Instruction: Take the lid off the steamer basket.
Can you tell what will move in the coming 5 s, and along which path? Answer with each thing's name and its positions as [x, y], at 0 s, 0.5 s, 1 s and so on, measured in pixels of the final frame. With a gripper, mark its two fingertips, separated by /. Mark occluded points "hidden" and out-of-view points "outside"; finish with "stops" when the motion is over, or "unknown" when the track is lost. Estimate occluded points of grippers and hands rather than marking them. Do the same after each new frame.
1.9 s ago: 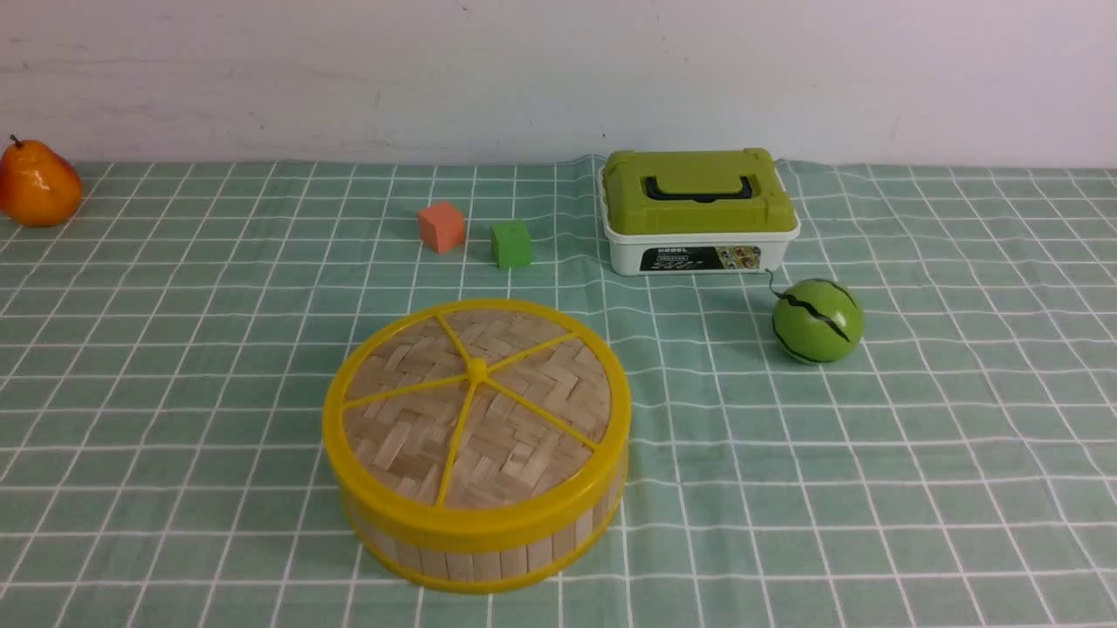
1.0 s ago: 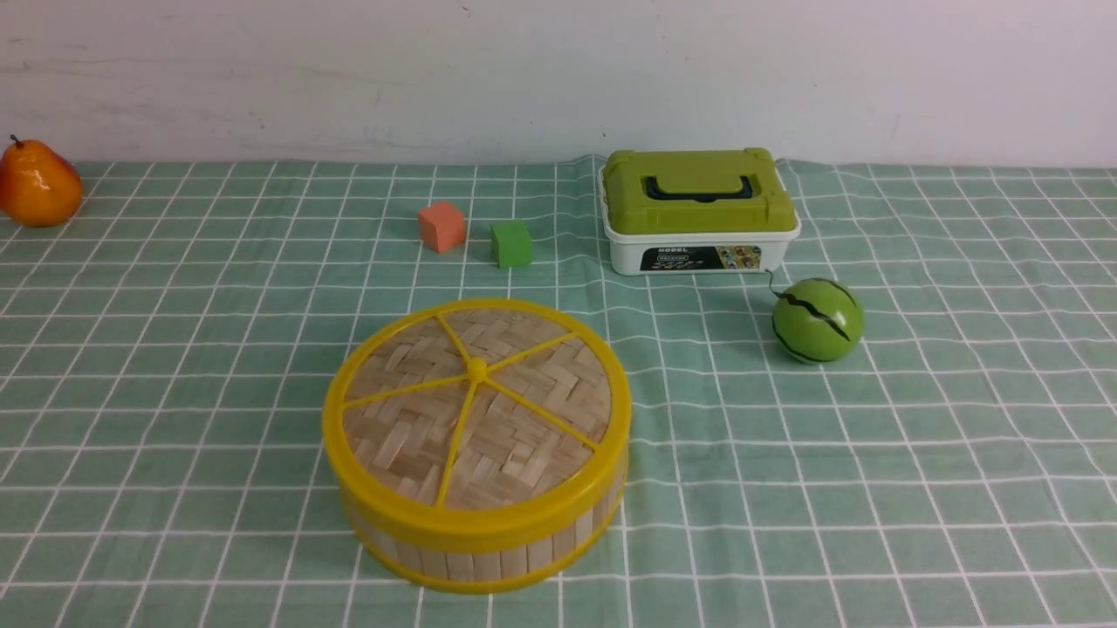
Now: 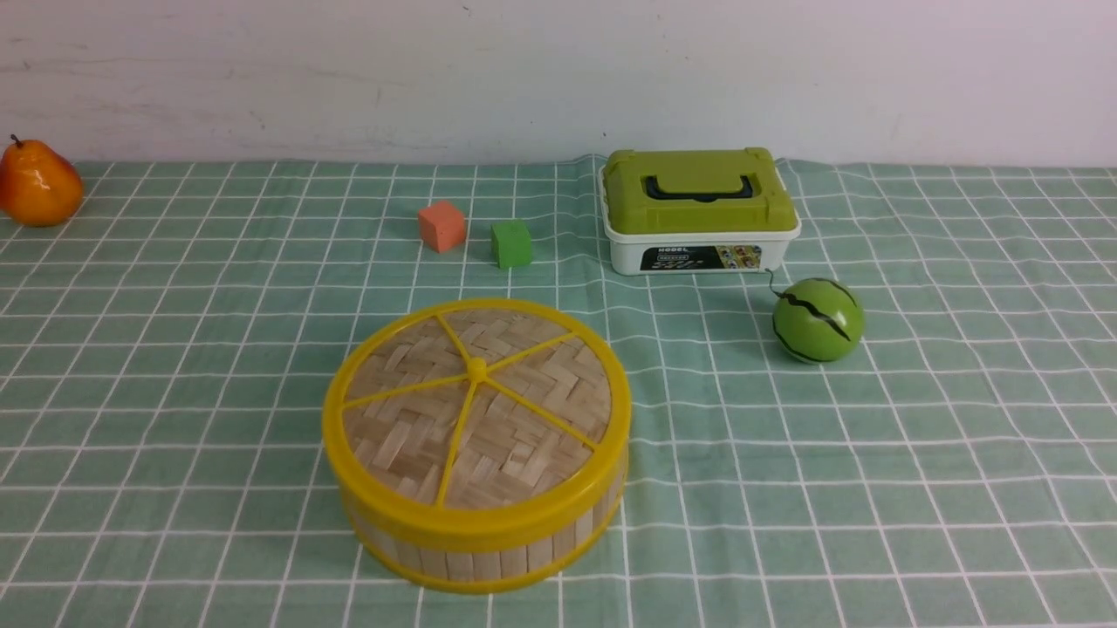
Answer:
woven steamer lid with yellow rim: [477, 412] [477, 412] [477, 412] [477, 412] [477, 412] [477, 412] [477, 412] [477, 412] [619, 394] [857, 365] [872, 415]
robot's right gripper: outside outside outside outside [1014, 323]/[1016, 322] [551, 299]/[561, 292] [412, 361]/[469, 328] [428, 377]/[453, 362] [451, 289]/[463, 282] [783, 206]/[797, 200] [826, 411]/[839, 410]

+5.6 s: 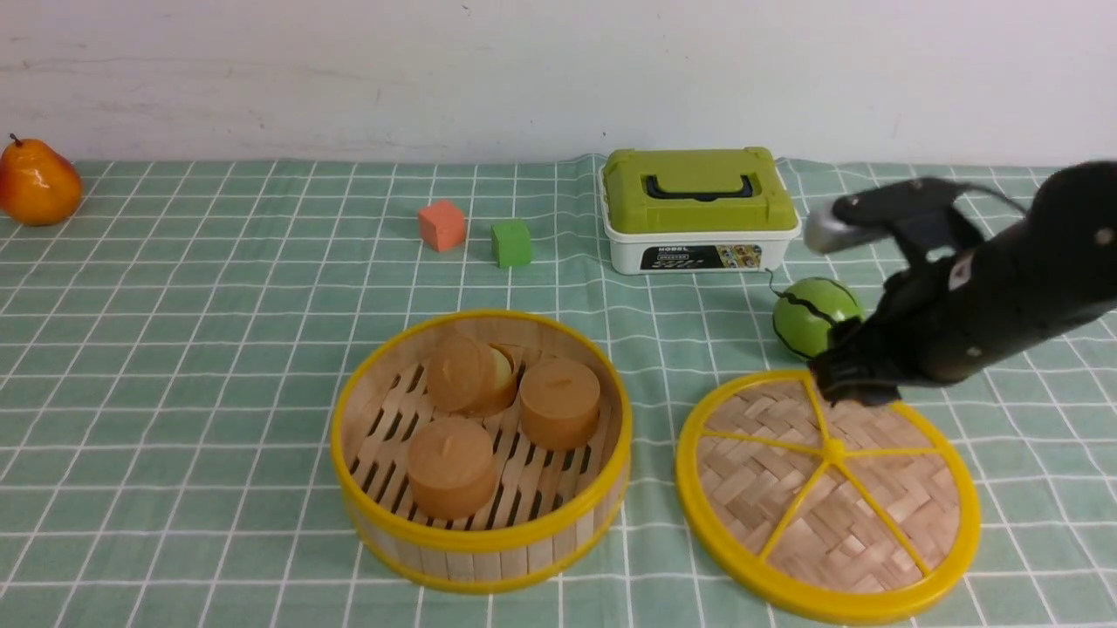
robot's right gripper: [805, 375]/[855, 369] [1102, 278]/[1102, 278] outside outside outside outside outside stops

